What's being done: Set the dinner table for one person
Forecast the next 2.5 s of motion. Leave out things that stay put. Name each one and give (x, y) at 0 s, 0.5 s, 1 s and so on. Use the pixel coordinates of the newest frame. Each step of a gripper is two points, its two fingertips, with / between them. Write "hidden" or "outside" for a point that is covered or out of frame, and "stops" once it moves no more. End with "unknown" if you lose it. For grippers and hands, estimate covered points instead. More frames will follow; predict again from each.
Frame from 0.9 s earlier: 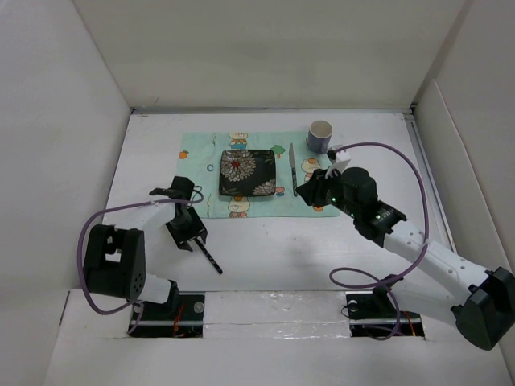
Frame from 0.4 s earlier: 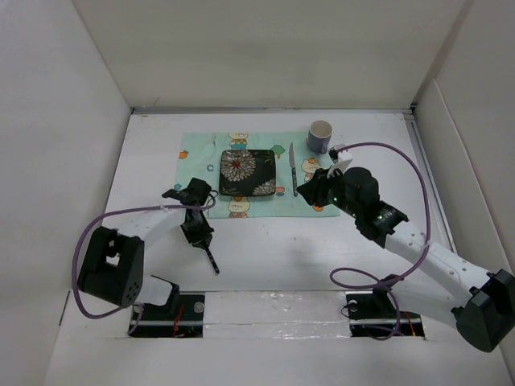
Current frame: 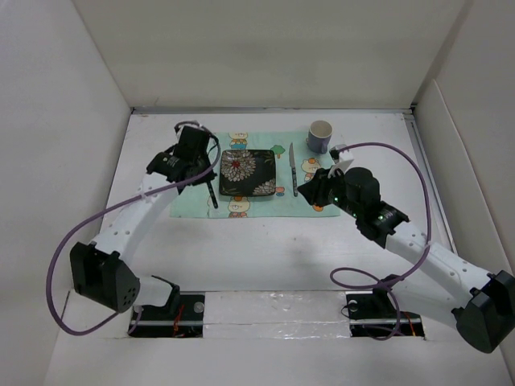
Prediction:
black-handled fork: (208, 182) (210, 170) (204, 170) stops
robot's left gripper: (205, 177)/(210, 176) (207, 171)/(211, 172) (203, 167)/(206, 168) (201, 170)/(204, 171) (196, 169)/(211, 170) (189, 140)/(211, 137)

